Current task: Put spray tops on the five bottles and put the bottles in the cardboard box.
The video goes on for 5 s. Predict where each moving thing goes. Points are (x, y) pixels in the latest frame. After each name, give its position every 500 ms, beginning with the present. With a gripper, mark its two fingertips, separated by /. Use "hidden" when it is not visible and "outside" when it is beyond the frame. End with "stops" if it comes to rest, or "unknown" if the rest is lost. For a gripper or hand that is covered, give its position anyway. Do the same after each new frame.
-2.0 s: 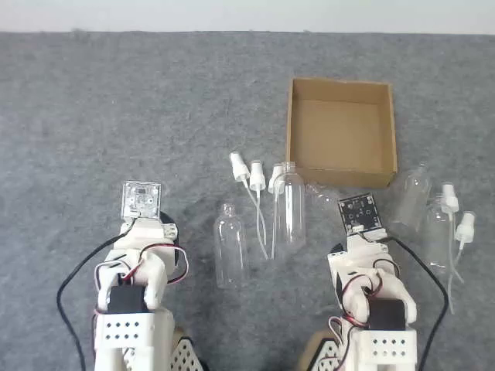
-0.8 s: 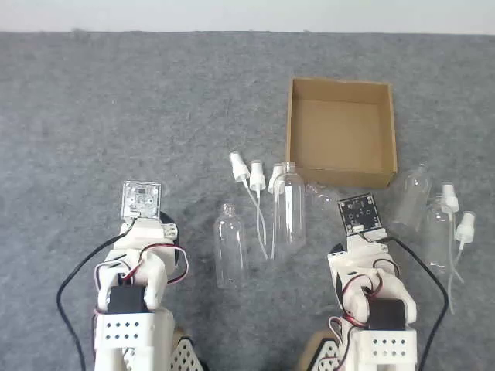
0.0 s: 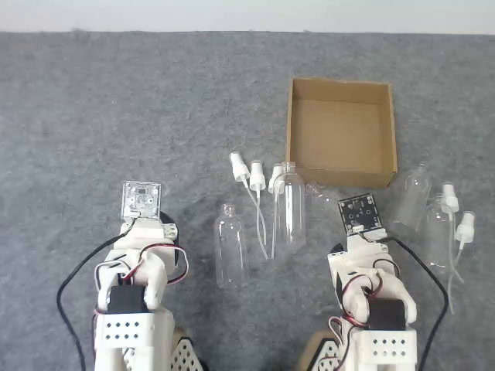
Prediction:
left gripper: (151, 213)/(159, 212) (151, 213)/(159, 212) (152, 213)/(160, 212) (152, 213)/(161, 212) (153, 214)/(161, 213) (151, 220)/(159, 220) (149, 226)/(157, 227) stops
right gripper: (342, 239)/(350, 236) (342, 239)/(350, 236) (342, 239)/(350, 236) (342, 239)/(350, 236) (348, 236)/(356, 233) (376, 220)/(386, 218) (405, 205)/(416, 204) (467, 203)/(486, 208) (463, 224)/(483, 230) (471, 214)/(487, 219) (441, 188)/(454, 190)

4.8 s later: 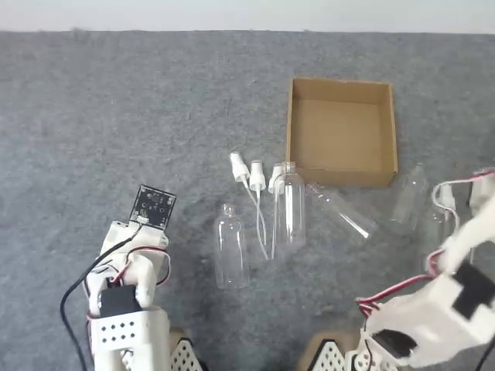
white spray top with tube: hidden hidden (255, 196) (238, 206) stops
right gripper: (476, 209)/(490, 213) (387, 156)/(401, 155) (236, 175)/(248, 168) (218, 188)/(230, 181) (215, 192)/(230, 182) (215, 181)/(234, 171) (310, 167)/(331, 161) (407, 185)/(428, 187) (455, 201)/(476, 206) (442, 199)/(456, 202) (463, 188)/(476, 192)

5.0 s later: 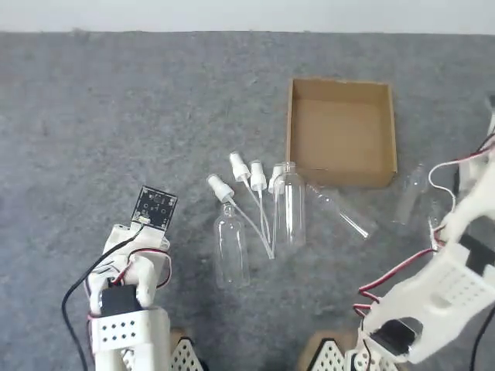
clear plastic bottle: (440, 240) (441, 240) (441, 241) (441, 241) (442, 241) (442, 241) (442, 241) hidden (442, 241) (447, 242) (458, 246)
right gripper: (463, 188)/(476, 192) (418, 138)/(432, 140) (357, 154)/(370, 153) (295, 170)/(308, 166) (233, 186)/(245, 179) (249, 180)/(264, 172) (266, 174)/(283, 165) (346, 182)/(366, 176) (441, 211)/(466, 214) (432, 220)/(466, 224) (432, 228)/(473, 231)

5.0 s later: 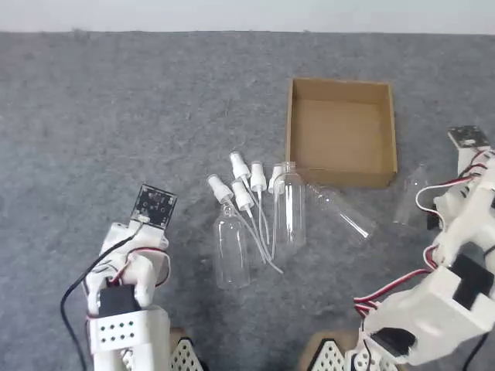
white spray top with tube: (236, 209) (236, 209) (236, 209) (233, 210) (231, 211) (228, 210) (223, 201) (218, 193) (175, 187) (164, 206) (178, 223)
clear plastic bottle: (458, 246) (466, 257) stops
clear plastic bottle: (230, 248) (230, 248) (230, 248) (220, 252) (209, 256) (200, 259) (196, 259) (192, 259) (206, 257) (224, 255) (229, 255)
left gripper: (149, 227)/(157, 229) (152, 206)/(161, 208) (185, 191)/(208, 191) (195, 190)/(215, 190) (206, 190)/(222, 188) (214, 187)/(228, 185) (212, 178)/(226, 176) (211, 168)/(225, 167) (169, 160)/(183, 160) (162, 180)/(175, 182) (179, 200)/(192, 204)
right gripper: (432, 228)/(473, 231) (441, 244)/(476, 237) stops

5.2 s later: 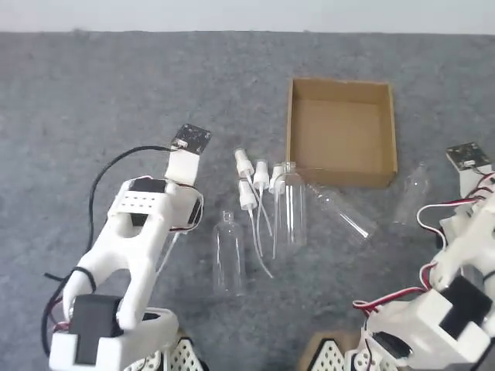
white spray top with tube: (179, 225) (178, 223) (178, 221) hidden hidden hidden hidden hidden (142, 164) (136, 147) (136, 127)
clear plastic bottle: (466, 257) (466, 257) (466, 257) (467, 256) (469, 254) (466, 254) (464, 254) hidden (285, 207) (254, 221) (228, 234)
left gripper: (182, 203)/(194, 208) (179, 202)/(193, 207) (175, 198)/(188, 203) (168, 202)/(181, 206) (169, 212)/(183, 215) (169, 213)/(183, 216) (166, 201)/(180, 205) (159, 173)/(174, 175) (140, 147)/(160, 147) (114, 115)/(141, 110) (108, 94)/(138, 84)
right gripper: (442, 244)/(476, 237) (442, 244)/(476, 237) (442, 244)/(476, 237) (446, 243)/(479, 236) (447, 241)/(480, 235) (441, 243)/(476, 237) (423, 237)/(459, 229) (387, 217)/(422, 206) (303, 208)/(335, 189) (221, 217)/(250, 190) (191, 233)/(218, 202)

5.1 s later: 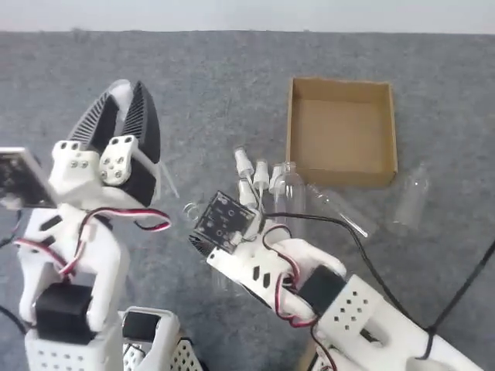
white spray top with tube: (138, 124) (166, 141) (172, 157) (201, 170) (209, 175) (211, 179) (213, 182) (213, 185) (216, 176) (222, 144) (228, 111)
clear plastic bottle: (226, 236) (227, 236) (230, 235) (235, 222) (235, 216) (236, 214) (237, 215) (237, 215) (238, 205) (241, 178) (245, 151)
left gripper: (109, 92)/(139, 81) (145, 110)/(170, 100) (152, 128)/(174, 120) (181, 141)/(204, 136) (184, 133)/(213, 133) (164, 124)/(196, 125) (152, 123)/(183, 122) (188, 129)/(220, 136) (200, 139)/(232, 149) (198, 156)/(234, 168) (197, 174)/(236, 188)
right gripper: (189, 236)/(215, 204) (188, 233)/(210, 200) (192, 232)/(215, 199) (198, 213)/(222, 182) (200, 206)/(228, 177) (202, 204)/(231, 178) (203, 206)/(231, 180) (203, 206)/(231, 180) (205, 194)/(234, 169) (208, 161)/(242, 140) (211, 129)/(249, 111)

